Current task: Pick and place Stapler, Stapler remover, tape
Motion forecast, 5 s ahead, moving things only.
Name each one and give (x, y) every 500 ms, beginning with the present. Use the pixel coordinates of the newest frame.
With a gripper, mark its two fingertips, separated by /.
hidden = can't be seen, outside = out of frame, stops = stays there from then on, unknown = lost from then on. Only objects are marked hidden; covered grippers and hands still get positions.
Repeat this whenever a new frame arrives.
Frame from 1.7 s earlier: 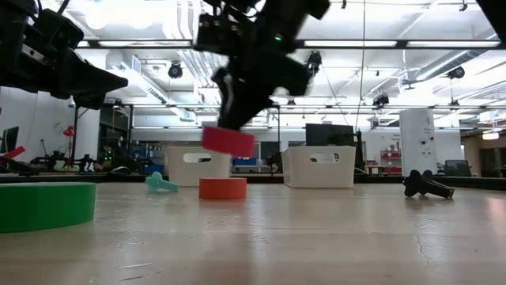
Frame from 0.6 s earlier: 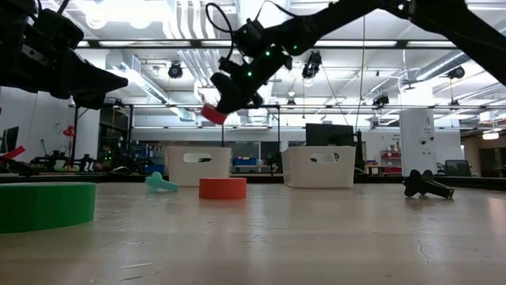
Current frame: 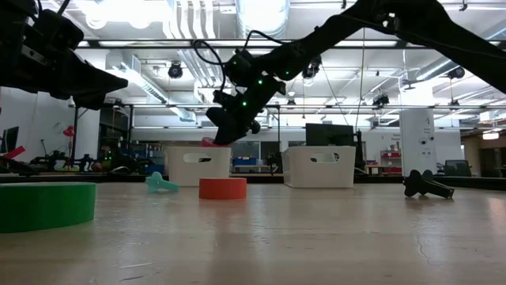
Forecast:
orange tape roll: (222, 188) (222, 188) (222, 188) (222, 188) (222, 188) (222, 188) (223, 188) (227, 188) (222, 174) (208, 133) (210, 120)
robot's right gripper: (213, 148)/(216, 148) (214, 151)/(219, 151) (220, 128)/(227, 130) (208, 121)/(209, 125) (224, 152)/(221, 155) (217, 171)/(216, 171) (222, 181)/(223, 180) (225, 188)/(225, 186) (224, 184)/(224, 184) (200, 123)/(201, 122) (215, 114)/(217, 114)

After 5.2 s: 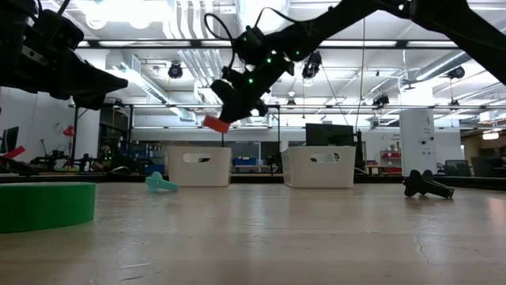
orange tape roll: (216, 124) (214, 141) (212, 149) (210, 159) (210, 162) (210, 162) (210, 162) (210, 162) hidden hidden hidden
green tape roll: (33, 207) (33, 207) (33, 207) (33, 207) (33, 207) (33, 207) (33, 207) (33, 207) (69, 193) (104, 179) (128, 175)
robot's right gripper: (217, 124)/(220, 125) (214, 145)/(216, 145) (215, 148)/(217, 149) (218, 150)/(224, 151) (213, 120)/(219, 122) (150, 76)/(150, 82) (100, 62)/(100, 69) (65, 133)/(67, 133) (50, 182)/(53, 177) (92, 226)/(90, 219) (140, 223)/(140, 223)

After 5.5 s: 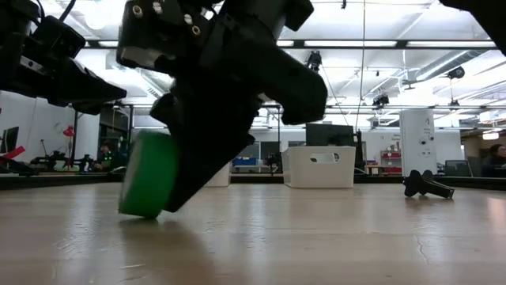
green tape roll: (149, 174) (118, 174) (99, 174) (99, 175) (102, 174) (115, 163) (184, 146) (201, 129) (208, 130) (208, 145) (209, 159)
robot's right gripper: (177, 219)/(177, 219) (210, 180)/(210, 180) (150, 122)/(157, 124) (83, 124)/(127, 142) (114, 165)/(142, 170) (136, 151)/(142, 152) (193, 138)/(197, 136) (204, 105)/(208, 104) (210, 131)/(215, 132) (233, 127)/(240, 129) (304, 71)/(302, 78)

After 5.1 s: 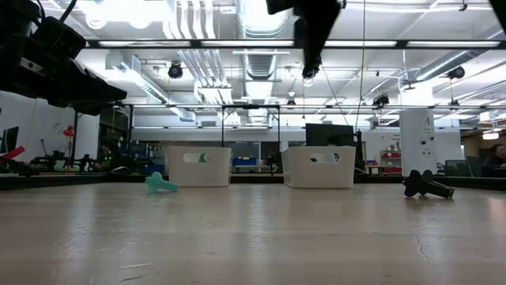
teal stapler: hidden hidden hidden hidden hidden (504, 193) (500, 185) (449, 151) (390, 111) (343, 75) (315, 36)
robot's left gripper: (124, 99)/(124, 99) (124, 100)/(123, 100) (124, 100)/(123, 100) (124, 100)/(123, 100) (124, 100)/(123, 100) (124, 100)/(123, 100) (124, 100)/(123, 100) (124, 100)/(123, 100) (124, 100)/(123, 100) (134, 46)/(133, 45) outside
robot's right gripper: (315, 62)/(312, 69) (422, 57)/(416, 68) outside outside outside outside outside (456, 136)/(456, 136) (391, 80)/(391, 80) (354, 61)/(354, 61) (320, 22)/(320, 22)

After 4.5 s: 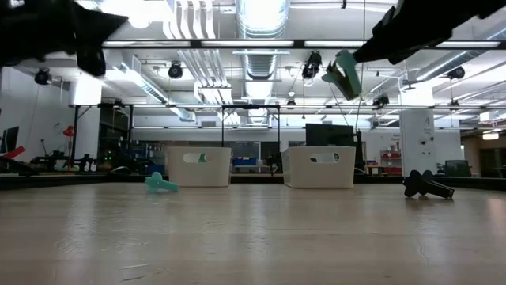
teal stapler: (343, 75) (315, 36) (307, 29) (308, 31) (300, 28) (286, 22) (281, 24) (279, 19) (282, 18) (281, 24) (269, 36)
robot's left gripper: (134, 46)/(133, 45) outside outside (259, 13)/(265, 4) (264, 12)/(270, 3) (264, 12)/(270, 2) (264, 12)/(270, 3) (264, 11)/(269, 4) (267, 4)/(268, 4) (267, 11)/(267, 11) (263, 28)/(263, 28)
robot's right gripper: (354, 61)/(354, 61) (320, 22)/(320, 22) (317, 21)/(317, 21) (317, 22)/(317, 22) (311, 20)/(311, 20) (294, 13)/(294, 13) (287, 12)/(287, 12) (286, 9)/(286, 9) (285, 8)/(285, 8) (284, 7)/(284, 7) outside

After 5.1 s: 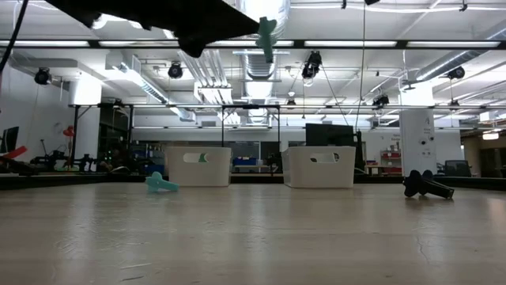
teal stapler: (266, 39) (130, 34) (4, 33) hidden hidden hidden hidden hidden hidden hidden hidden
robot's left gripper: (258, 28)/(258, 28) outside outside outside outside outside outside outside outside outside outside
robot's right gripper: outside (335, 34)/(333, 43) (336, 36)/(333, 46) (335, 35)/(333, 45) (336, 43)/(334, 51) (358, 93)/(362, 95) (388, 145)/(391, 144) (410, 169)/(412, 167) (414, 178)/(417, 177) (411, 176)/(411, 176) (398, 159)/(398, 159)

